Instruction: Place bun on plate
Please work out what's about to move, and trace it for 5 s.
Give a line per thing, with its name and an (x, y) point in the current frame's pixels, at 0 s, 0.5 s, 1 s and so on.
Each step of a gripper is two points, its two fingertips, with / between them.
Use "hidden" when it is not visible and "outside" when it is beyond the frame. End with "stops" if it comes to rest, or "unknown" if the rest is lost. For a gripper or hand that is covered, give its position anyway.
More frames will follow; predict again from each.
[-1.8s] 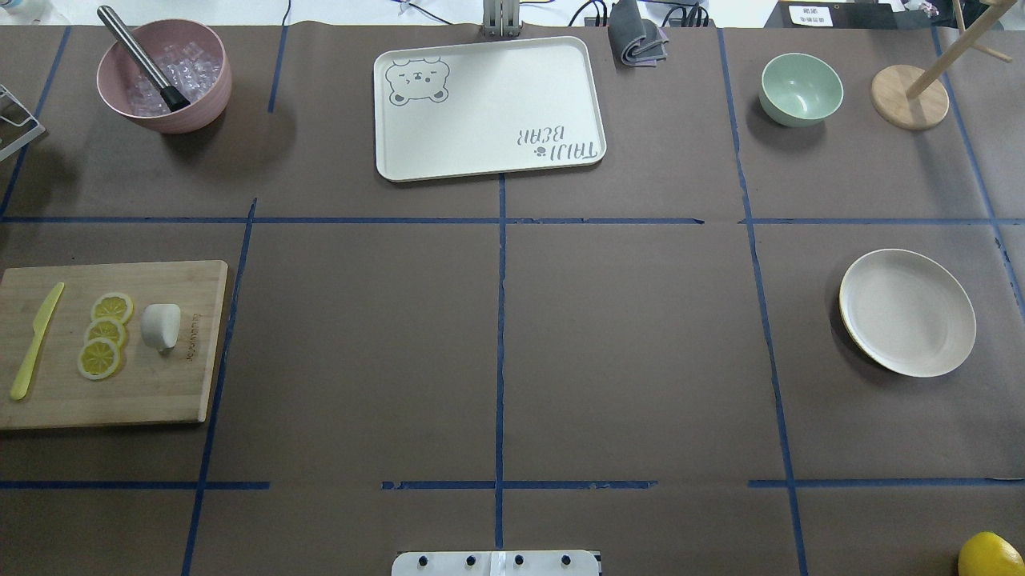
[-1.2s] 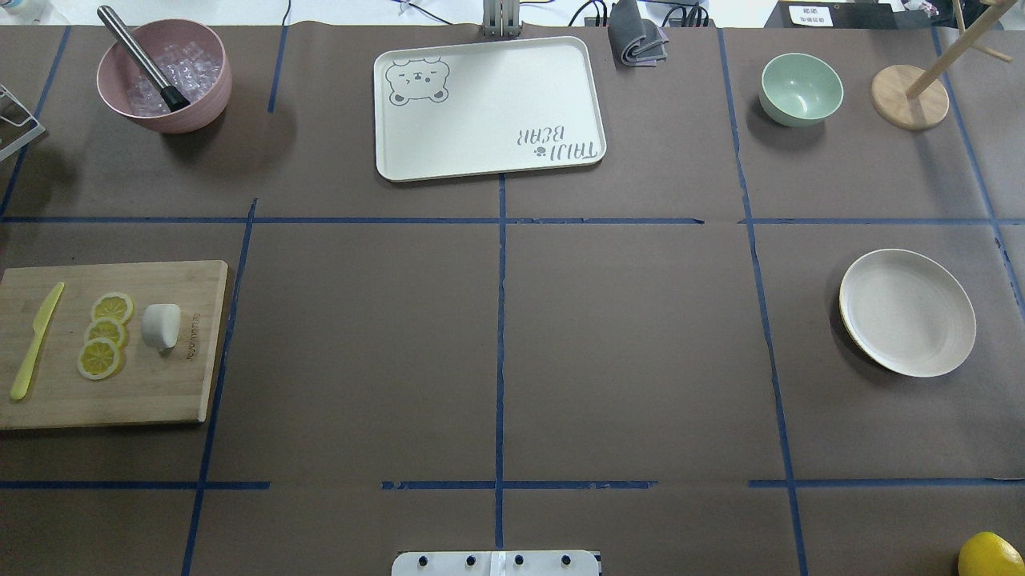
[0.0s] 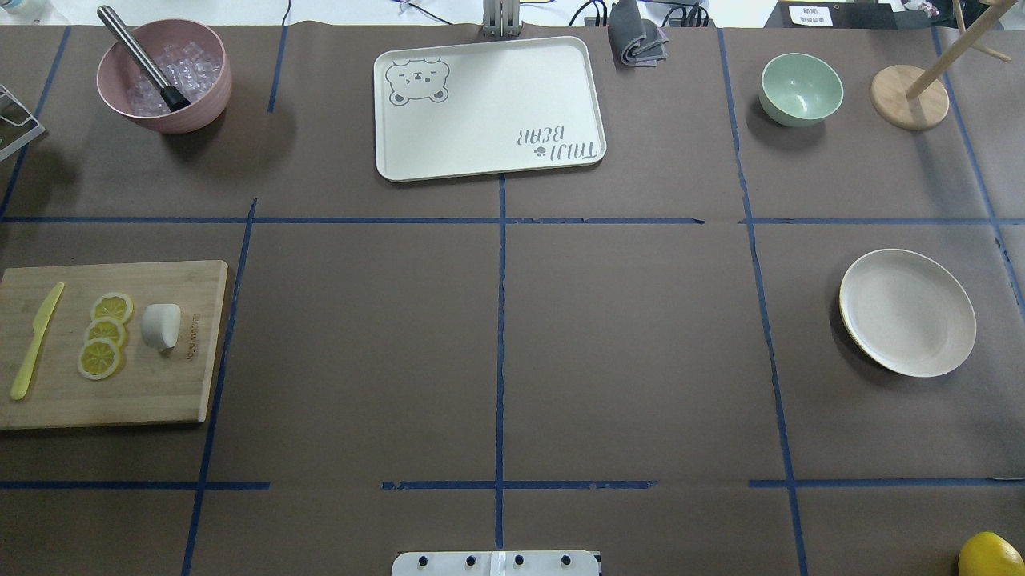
round cream plate: (908, 312) (908, 312) (908, 312) (908, 312) (908, 312) (908, 312) (908, 312) (889, 294) (858, 267) (827, 239) (642, 225)
robot's right gripper: outside (990, 287)/outside (949, 307)/(1001, 307) (945, 315)/(996, 315) (946, 317)/(993, 318) (942, 313)/(988, 316) (939, 312)/(984, 315) (949, 317)/(968, 319) (943, 304)/(947, 305) (897, 257)/(899, 258) (699, 231)/(702, 232)

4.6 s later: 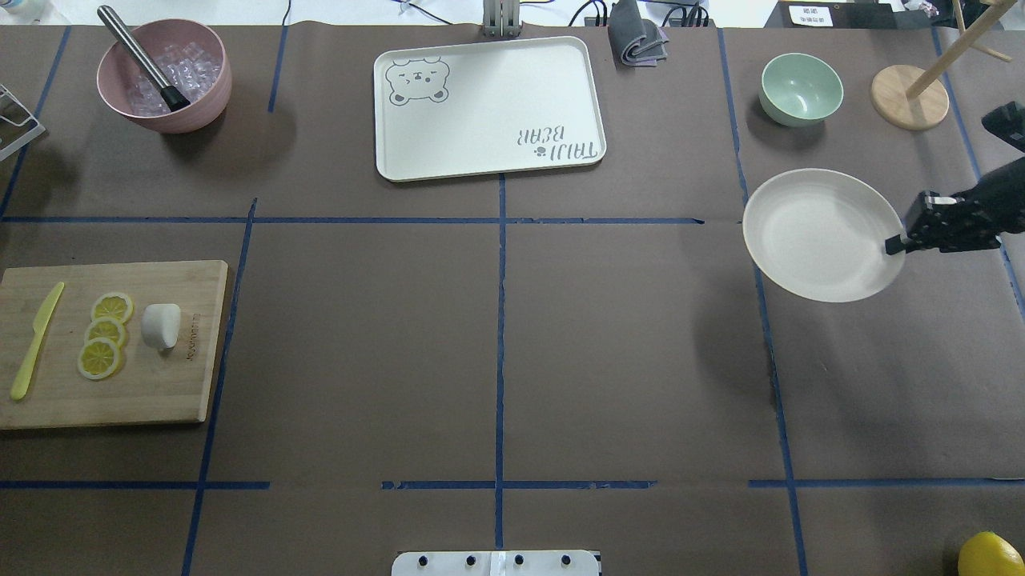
round cream plate: (823, 235) (615, 224) (563, 253) (529, 287) (507, 308) (499, 311) stops
robot's left gripper: outside outside outside outside outside outside outside outside outside/(46, 265) (100, 286)/(162, 287) (115, 301)/(177, 304)
robot's right gripper: (879, 248)/(882, 249) (673, 235)/(675, 236) (586, 291)/(589, 292) (572, 313)/(575, 314) (567, 318)/(570, 318) (559, 319)/(562, 320) (549, 319)/(565, 324) (571, 269)/(621, 288) (696, 217)/(747, 241) (874, 201)/(936, 203) (986, 229)/outside

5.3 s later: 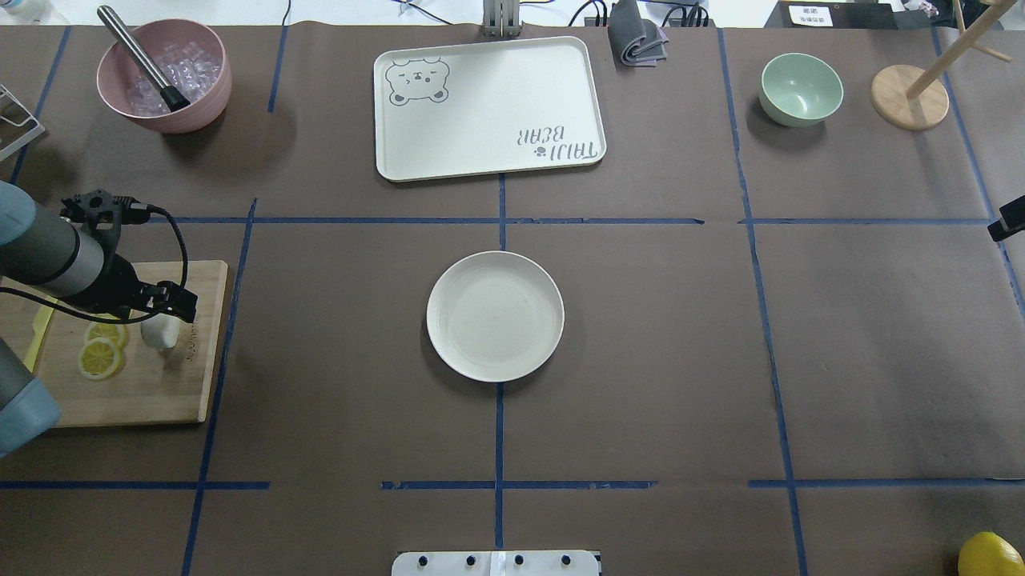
white bun: (160, 326) (160, 327) (161, 328) (191, 319) (277, 300) (364, 307) (450, 314) (489, 321) stops
robot's left gripper: (122, 313)/(184, 316) (125, 324)/(186, 327) (145, 328)/(176, 330) (173, 323)/(186, 324) (284, 303)/(297, 302) (421, 325)/(435, 324) (483, 316)/(496, 315) (486, 326)/(501, 325) (485, 328)/(505, 327) (483, 328)/(507, 327) (474, 328)/(515, 326)

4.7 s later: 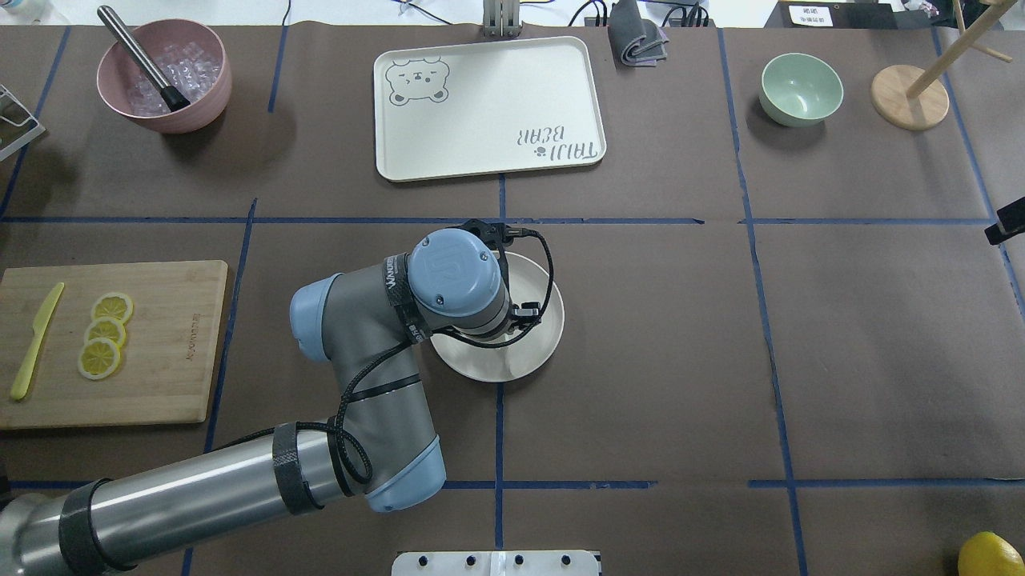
robot's left gripper: (481, 328)/(508, 327) (469, 326)/(522, 322) (404, 282)/(465, 280) (201, 259)/(268, 272) outside/(14, 259) outside outside outside outside outside outside
robot's right gripper: (991, 238)/outside (989, 239)/outside (988, 240)/outside (999, 239)/outside outside outside outside outside outside outside outside

